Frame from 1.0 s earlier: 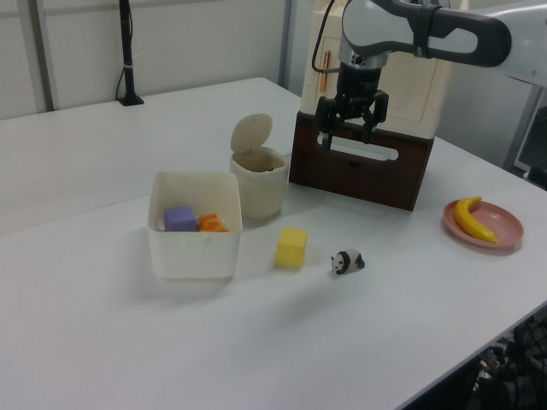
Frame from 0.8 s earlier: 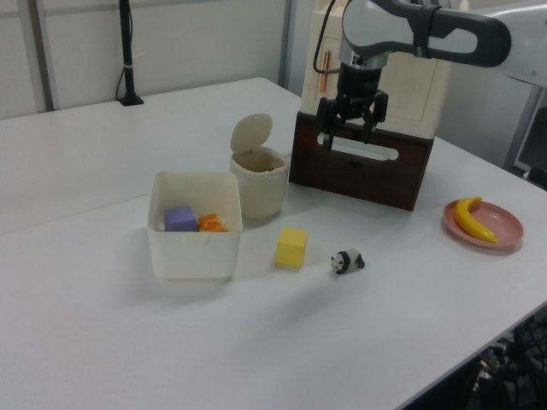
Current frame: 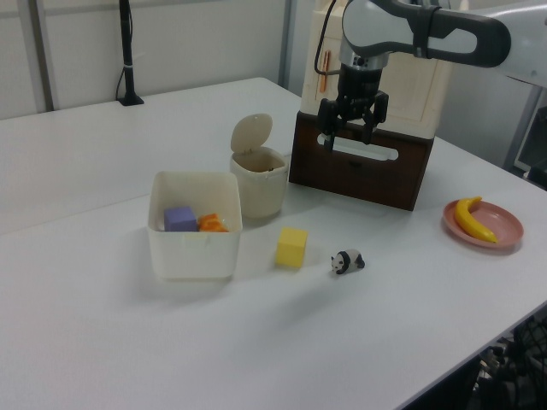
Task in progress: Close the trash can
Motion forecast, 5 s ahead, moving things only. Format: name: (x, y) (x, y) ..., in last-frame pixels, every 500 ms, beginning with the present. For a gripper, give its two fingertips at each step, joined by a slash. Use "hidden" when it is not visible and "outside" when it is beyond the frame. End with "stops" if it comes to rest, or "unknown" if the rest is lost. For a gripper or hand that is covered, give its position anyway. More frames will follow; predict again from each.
cream trash can lid: (251, 133) (251, 133) (251, 133) (251, 133) (251, 133) (255, 137) (260, 158) stops
gripper: (364, 142)/(329, 149) (352, 149)/(338, 151) (314, 129)/(314, 129) (270, 103)/(269, 103) (252, 101)/(252, 101) (259, 124)/(259, 124) (259, 160)/(259, 160) (259, 161)/(258, 161) (298, 132)/(280, 135) (365, 151)/(334, 162) (369, 151)/(338, 162)

